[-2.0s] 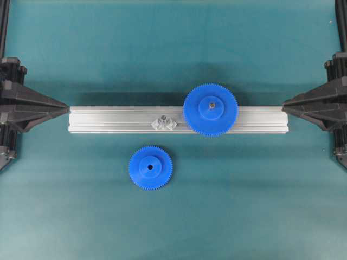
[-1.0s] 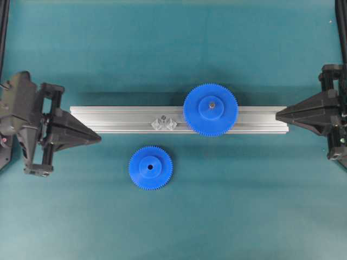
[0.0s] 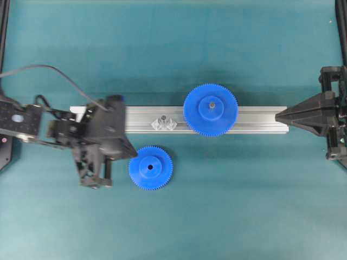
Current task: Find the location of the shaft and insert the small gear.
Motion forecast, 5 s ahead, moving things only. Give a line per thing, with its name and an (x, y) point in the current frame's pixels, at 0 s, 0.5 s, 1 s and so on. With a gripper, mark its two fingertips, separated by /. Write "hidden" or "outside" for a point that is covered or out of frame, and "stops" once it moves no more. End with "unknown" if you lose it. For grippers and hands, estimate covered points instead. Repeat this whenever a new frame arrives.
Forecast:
left gripper: (137, 153)/(137, 156) (145, 158)/(145, 160) (150, 161)/(149, 164) (151, 162)/(150, 166) (151, 162)/(151, 167) (152, 156)/(150, 174) (152, 151)/(149, 180) stops

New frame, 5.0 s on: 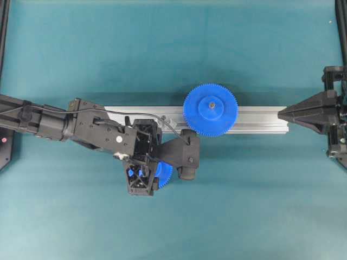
small blue gear: (151, 168) (151, 168) (151, 168) (151, 168) (151, 168) (158, 163) (159, 148) (160, 133) (161, 127) (161, 123) (163, 120)
left gripper: (152, 154)/(150, 180) (152, 156)/(150, 179) (152, 157)/(150, 178) (152, 158)/(150, 178) (152, 158)/(149, 178) (159, 153)/(156, 173) (161, 138)/(158, 159) (162, 123)/(158, 144) (163, 116)/(159, 137) (164, 112)/(159, 133) (165, 110)/(160, 130)

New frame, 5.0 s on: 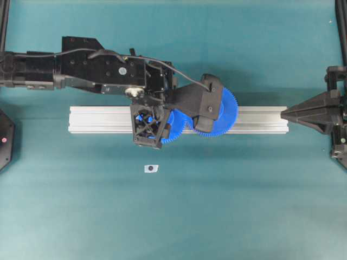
left gripper: (165, 109)/(160, 130) (168, 110)/(163, 131) (168, 110)/(164, 131) (165, 108)/(162, 128) (165, 107)/(162, 128) (165, 107)/(162, 128) (166, 106)/(163, 127) (166, 105)/(163, 127) (166, 104)/(163, 127) (165, 103)/(162, 129) (164, 102)/(161, 130)

